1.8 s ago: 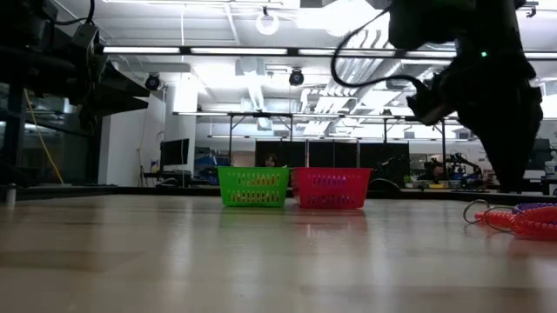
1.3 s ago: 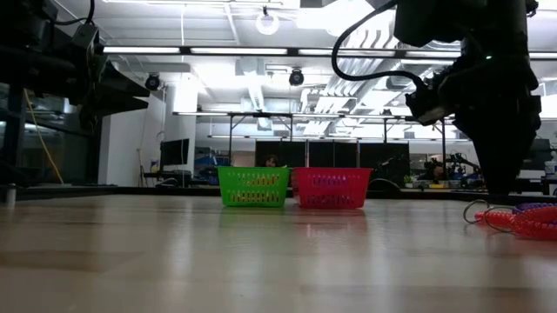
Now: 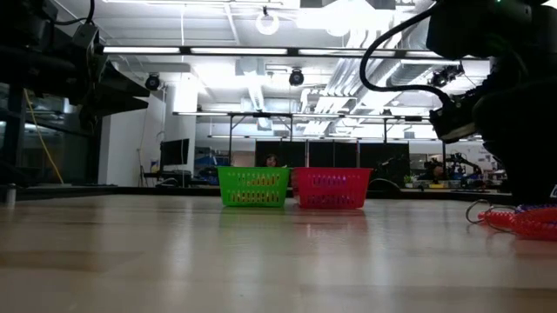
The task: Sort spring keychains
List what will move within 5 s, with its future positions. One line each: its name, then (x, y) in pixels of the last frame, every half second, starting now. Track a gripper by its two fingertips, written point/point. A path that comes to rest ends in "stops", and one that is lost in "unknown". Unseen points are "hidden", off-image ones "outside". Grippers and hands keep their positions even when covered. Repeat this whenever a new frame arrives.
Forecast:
orange spring keychain: (507, 218) (465, 204) (423, 190) (368, 165) (283, 87) (274, 64) (263, 106) (254, 156) (257, 169) (259, 183) (259, 186)
robot's right gripper: (527, 230)/(530, 229) (525, 230)/(526, 229) (479, 213)/(481, 214) (381, 172)/(382, 173) (289, 96)/(290, 98) (280, 67)/(281, 68) (269, 98)/(270, 99) (262, 152)/(263, 153) (263, 153)/(268, 156) (268, 143)/(281, 151) (324, 99)/(334, 109)

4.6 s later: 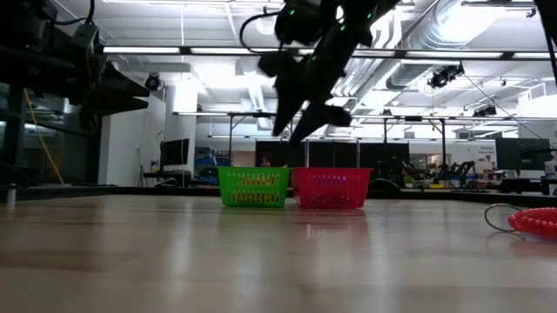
orange spring keychain: (538, 223) (538, 223) (538, 223) (538, 223) (538, 223) (538, 223) (537, 223) (524, 220) (470, 196) (416, 172) (345, 134)
robot's right gripper: (275, 135)/(288, 144) (339, 95)/(349, 105) (413, 84)/(417, 93) (514, 110)/(511, 118) outside/(534, 162) (550, 195)/(519, 196) outside/(522, 211) (554, 227)/(526, 224) (550, 227)/(547, 227) (455, 193)/(454, 194) (291, 97)/(292, 100)

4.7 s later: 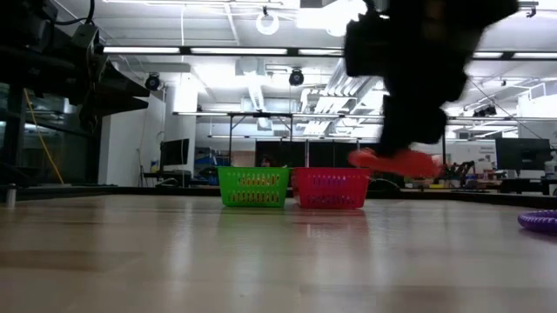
orange spring keychain: (394, 163) (312, 114) (260, 101) (254, 141) (252, 162) (251, 179) stops
robot's right gripper: (383, 159)/(383, 161) (268, 81)/(269, 84) (251, 104)/(253, 106) (248, 141)/(251, 143) (249, 135)/(257, 138) (281, 114)/(291, 119) (372, 126)/(384, 129) (477, 136)/(496, 135) (528, 200)/(555, 198) (529, 231)/outside (535, 237)/(549, 237)

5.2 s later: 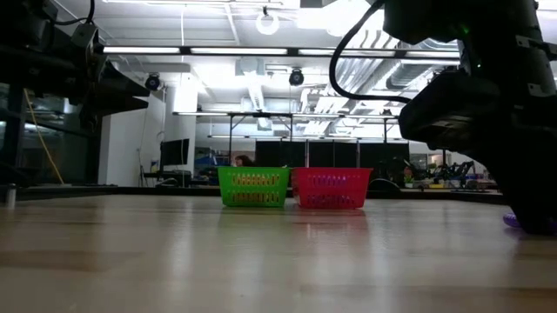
purple spring keychain: (534, 222) (471, 184) (333, 110) (318, 132) (321, 166) (324, 186) stops
robot's right gripper: (540, 238)/(544, 238) (462, 187)/(465, 187) (323, 102)/(325, 104) (308, 124)/(310, 126) (310, 132)/(314, 135) (308, 130)/(322, 139) (336, 106)/(349, 115) (371, 81)/(383, 93) (428, 52)/(437, 70) (524, 93)/(523, 105) outside

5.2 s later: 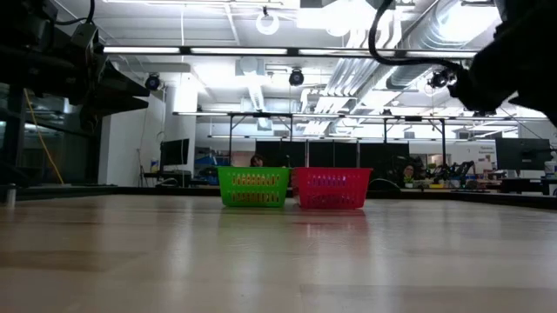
purple spring keychain: hidden hidden hidden hidden (428, 173) (352, 136) (327, 126) (330, 171) (331, 183) stops
robot's right gripper: outside outside outside outside (521, 208)/(523, 208) (334, 125)/(335, 126) (319, 121)/(321, 122) (320, 116)/(327, 124) (360, 81)/(362, 89) (410, 64)/(407, 75) (437, 50)/(436, 50)

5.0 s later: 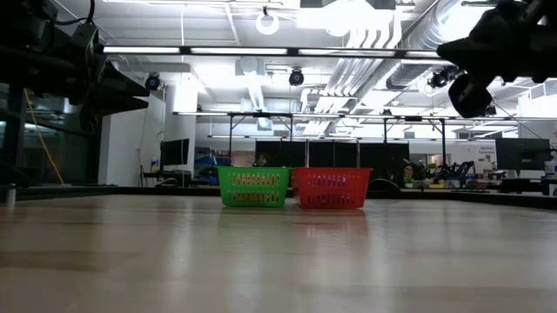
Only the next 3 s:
robot's right gripper: (437, 50)/(436, 50) (442, 62)/(442, 62) (444, 70)/(444, 70) (437, 82)/(437, 82) (441, 81)/(440, 83) stops

